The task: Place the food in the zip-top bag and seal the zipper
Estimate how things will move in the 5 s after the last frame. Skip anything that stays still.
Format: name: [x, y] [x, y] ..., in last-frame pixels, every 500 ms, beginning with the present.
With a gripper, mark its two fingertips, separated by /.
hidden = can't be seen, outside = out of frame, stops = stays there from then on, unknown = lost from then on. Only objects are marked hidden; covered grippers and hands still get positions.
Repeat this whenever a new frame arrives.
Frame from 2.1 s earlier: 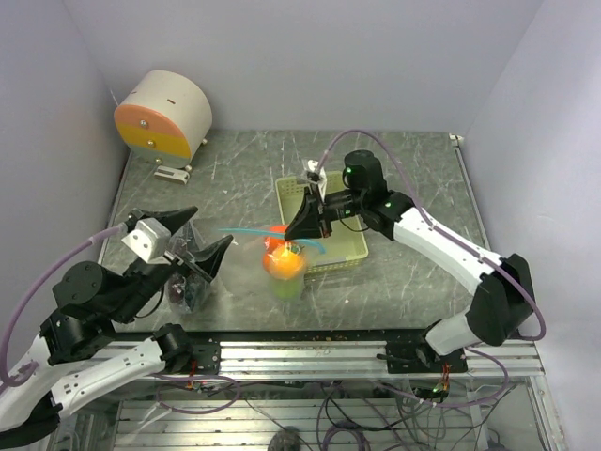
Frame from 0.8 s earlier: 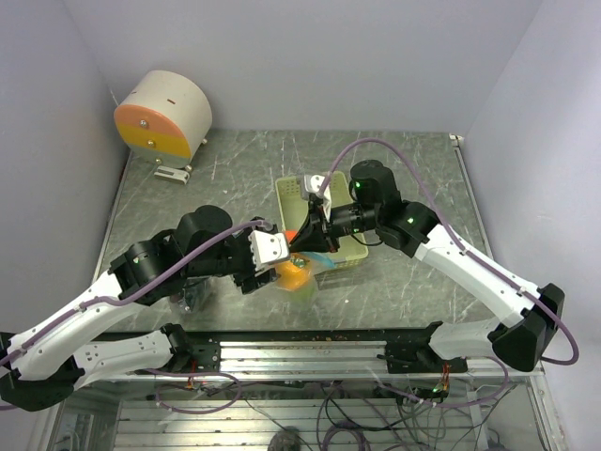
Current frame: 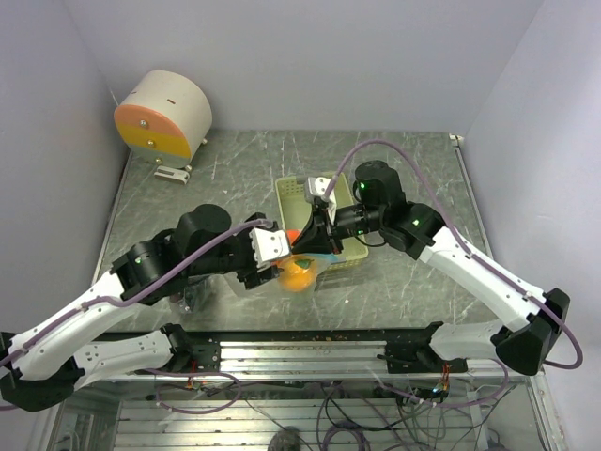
clear zip-top bag with blue zipper: [288, 269] [285, 270] [279, 260] [276, 253] [274, 255] [271, 255] [269, 250] [267, 247] [265, 245] [267, 247] [269, 249]
yellow-orange fruit: [298, 272] [296, 273] [289, 263] [282, 256] [276, 260] [271, 260] [270, 255] [268, 252] stops
red-orange fruit: [292, 244] [289, 246] [278, 237] [271, 229] [272, 232] [270, 232] [264, 229] [262, 225] [260, 222] [263, 222] [267, 223]
green fruit: [300, 281] [299, 284] [296, 275] [293, 267] [281, 276] [274, 280] [271, 268] [271, 265] [272, 264] [275, 269] [279, 274]
robot's left gripper: [276, 239]/[283, 270] [278, 257]/[278, 257] [270, 247]/[270, 247] [260, 237]/[260, 237] [260, 237]/[260, 237] [260, 236]/[260, 236] [254, 234]/[254, 234] [245, 230]/[245, 230] [250, 228]/[250, 228] [253, 227]/[253, 227] [255, 226]/[255, 226]
robot's right gripper: [291, 250]/[291, 248] [294, 250]/[294, 248] [314, 207]/[342, 182] [313, 208]/[337, 195] [309, 230]/[319, 215] [305, 249]/[305, 242] [310, 202]/[311, 201] [306, 238]/[320, 222] [306, 241]/[305, 226] [306, 241]/[297, 232] [294, 234]/[294, 233]

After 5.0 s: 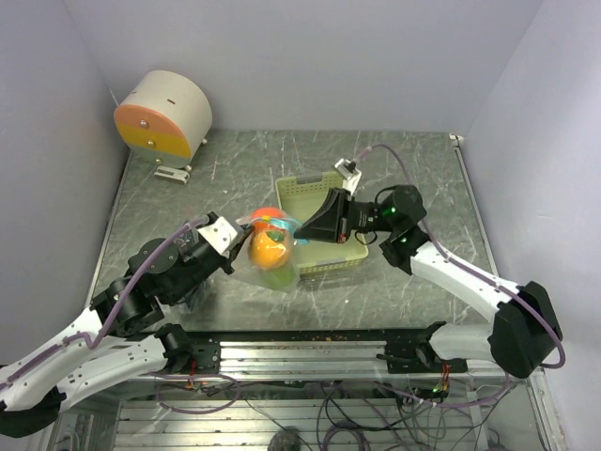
clear zip-top bag with blue zipper: [269, 249] [286, 239] [300, 235] [304, 220] [305, 203] [316, 212] [328, 226] [322, 243] [308, 261] [315, 265] [315, 258]
yellow-orange fruit: [269, 248] [287, 242] [300, 239] [306, 225] [311, 209] [314, 215] [322, 225] [317, 246] [306, 273] [310, 273] [307, 264]
red-orange fruit: [267, 223] [279, 215] [293, 212] [302, 197] [311, 180] [317, 193] [322, 210] [306, 236] [280, 264] [284, 270] [281, 266]
green fruit: [279, 274] [306, 258] [321, 245] [328, 232] [334, 219] [341, 232] [346, 250] [346, 264] [343, 276] [350, 275] [346, 264]
robot's left gripper: [255, 226]/[255, 226] [258, 224]/[258, 224] [276, 227]/[276, 227] [270, 228]/[287, 242] [249, 207]/[280, 229] [236, 211]/[268, 232] [237, 211]/[269, 232] [238, 208]/[268, 237] [242, 206]/[267, 244] [284, 233]/[296, 273] [298, 246]/[298, 246]
robot's right gripper: [294, 233]/[294, 232] [303, 205]/[304, 205] [307, 205]/[307, 204] [314, 201]/[315, 200] [323, 176]/[324, 175] [314, 228]/[315, 228] [327, 169]/[328, 168] [317, 200]/[318, 199] [321, 221]/[321, 219] [321, 226]/[321, 224] [324, 231]/[323, 229]

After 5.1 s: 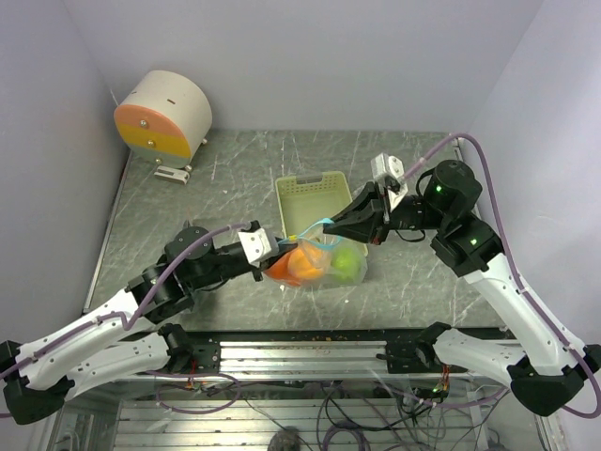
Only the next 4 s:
clear zip-top bag with blue zipper: [315, 257] [294, 264] [284, 276] [283, 278] [282, 278] [282, 278] [278, 277] [262, 273] [253, 260]
yellow-orange fruit: [306, 262] [291, 269] [286, 281] [285, 283] [285, 283] [286, 283] [280, 280] [264, 276] [254, 264]
red-orange fruit: [281, 265] [262, 277] [253, 289] [253, 290] [253, 290] [253, 290] [246, 289] [230, 288] [223, 282]
green fruit: [346, 262] [324, 271] [313, 284] [312, 286] [311, 286] [311, 286] [308, 282] [294, 274] [282, 258]
robot's left gripper: [297, 243]/[297, 243] [280, 251]/[280, 251] [280, 267]/[280, 267] [281, 267]/[281, 267] [281, 267]/[281, 267] [281, 266]/[281, 266] [278, 264]/[278, 264] [254, 262]/[254, 262] [243, 255]/[243, 255]
robot's right gripper: [323, 229]/[323, 225] [327, 219]/[334, 190] [297, 246]/[294, 226] [284, 253]/[282, 241] [278, 251]/[278, 248] [282, 252]/[281, 247] [286, 251]/[286, 248] [290, 242]/[291, 239] [295, 241]/[306, 208]

